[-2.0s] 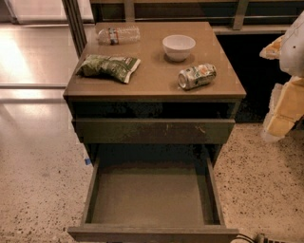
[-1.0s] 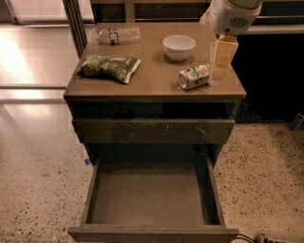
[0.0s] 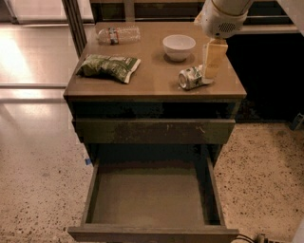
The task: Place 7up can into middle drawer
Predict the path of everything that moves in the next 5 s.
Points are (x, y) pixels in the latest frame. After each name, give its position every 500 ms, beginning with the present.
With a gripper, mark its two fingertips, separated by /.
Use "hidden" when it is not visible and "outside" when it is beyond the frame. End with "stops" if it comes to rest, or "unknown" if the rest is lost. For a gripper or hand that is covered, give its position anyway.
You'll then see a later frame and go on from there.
robot gripper with yellow fingers: (207, 82)/(195, 23) (206, 87)/(196, 32) (206, 93)/(197, 41) (205, 96)/(197, 47) (203, 91)/(195, 49) (203, 91)/(194, 52) (199, 89)/(193, 60) (195, 86)/(192, 67) (195, 84)/(193, 69) stops

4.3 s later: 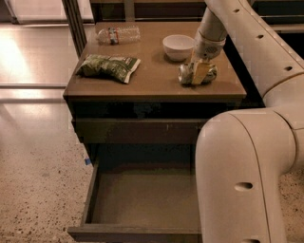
green and silver 7up can: (198, 74) (197, 73) (201, 64) (206, 50) (207, 58) (206, 78) (201, 100) (191, 126) (182, 139) (178, 146) (167, 162)
robot gripper with yellow fingers: (195, 84)/(193, 69) (195, 83)/(192, 68) (198, 75)/(195, 58) (202, 64)/(198, 44) (203, 73)/(199, 51) (202, 93)/(197, 69) (198, 116)/(192, 91) (188, 141)/(182, 117) (179, 153)/(174, 130) (175, 159)/(171, 138) (164, 175)/(161, 155)

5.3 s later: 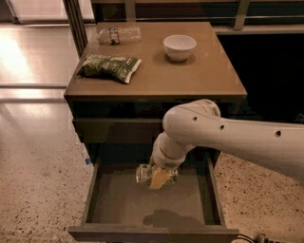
green and silver 7up can: (157, 175) (148, 188) (151, 192) (154, 200) (153, 209) (150, 206) (144, 195) (146, 194) (152, 194) (154, 192) (155, 191)
robot gripper with yellow fingers: (154, 188)/(152, 169) (145, 201)/(143, 183) (148, 205)/(147, 187) (151, 212)/(150, 195) (149, 221)/(149, 205) (145, 216)/(147, 201) (140, 205)/(142, 190) (142, 204)/(144, 189) (148, 202)/(151, 188) (149, 201)/(151, 187) (150, 200)/(152, 186)

